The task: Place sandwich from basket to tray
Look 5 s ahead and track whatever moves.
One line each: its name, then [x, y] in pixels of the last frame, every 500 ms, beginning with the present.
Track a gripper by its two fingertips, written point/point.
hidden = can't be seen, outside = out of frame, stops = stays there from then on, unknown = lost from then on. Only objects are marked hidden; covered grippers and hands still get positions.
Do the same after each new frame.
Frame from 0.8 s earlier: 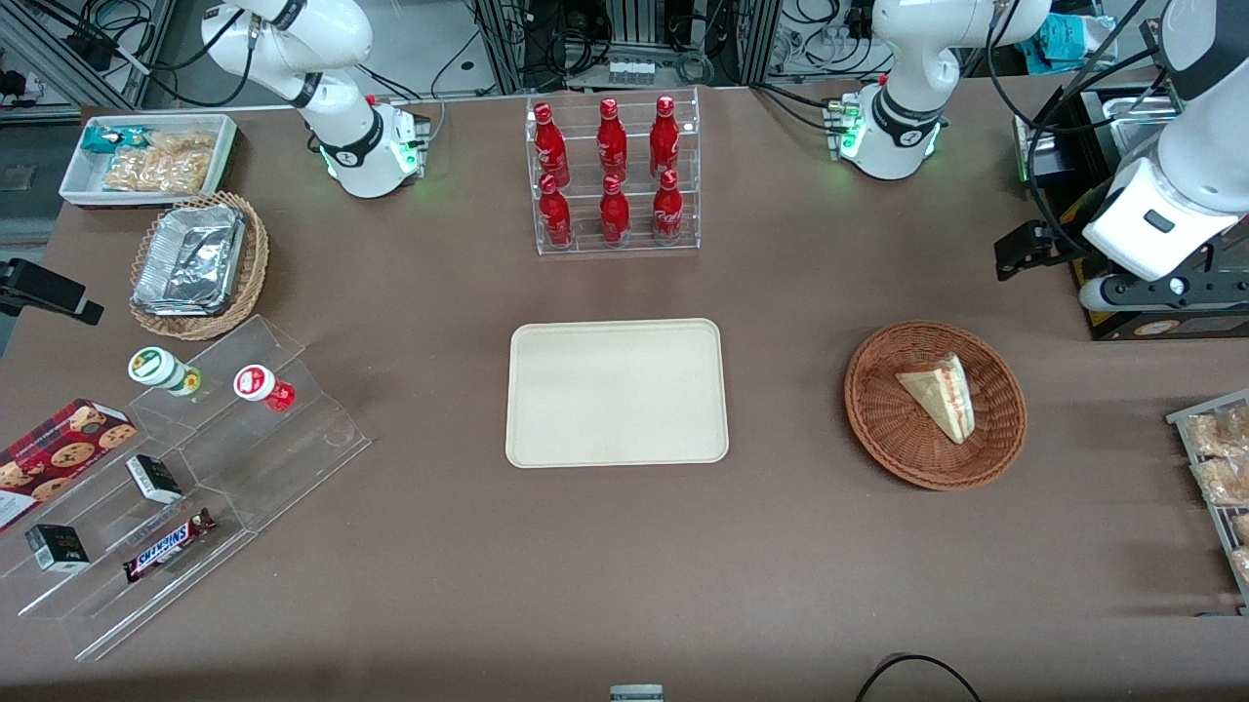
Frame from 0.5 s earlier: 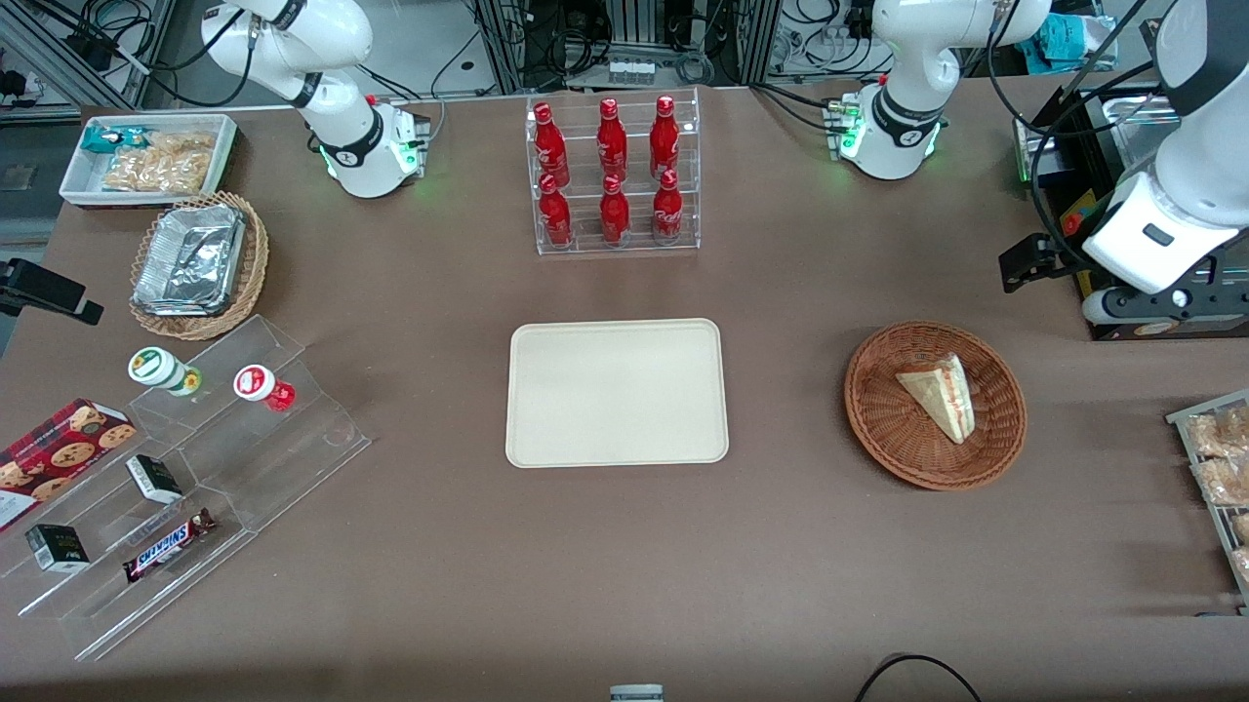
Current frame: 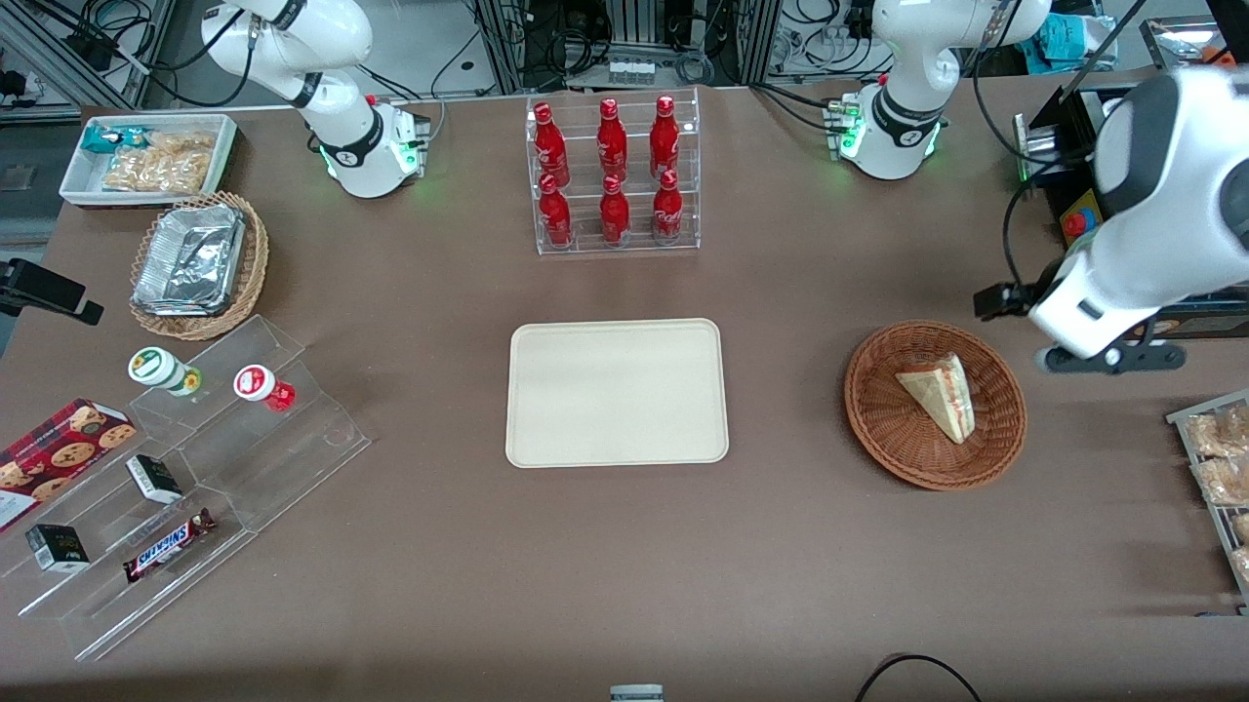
wrapped triangular sandwich: [941, 396] [941, 396] [941, 396] [941, 396] [944, 392] [913, 389] [815, 392] [706, 394] [640, 392] [619, 395] [617, 396]
gripper: [986, 316]/[1059, 312] [946, 358]/[1008, 357] [942, 377]/[988, 349] [930, 396]/[962, 361] [937, 385]/[948, 372] [923, 364]/[932, 361] [813, 371]/[822, 369] [707, 375]/[715, 373] [633, 369]/[641, 367] [617, 375]/[625, 373] [606, 379]/[629, 373]

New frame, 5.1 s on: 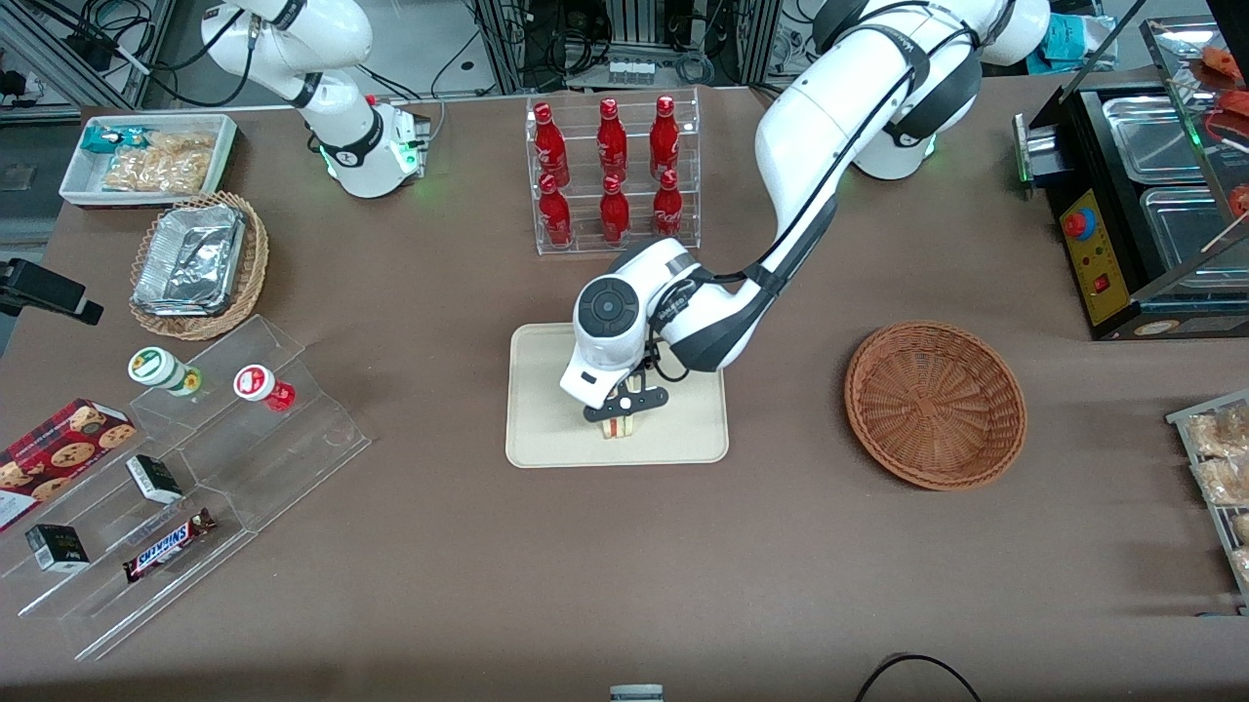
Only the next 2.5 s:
gripper: [599, 381]/[632, 373] [614, 375]/[669, 358] [714, 383]/[771, 363] [824, 346]/[887, 333] [912, 288]/[982, 284] [1011, 278]/[1088, 277]

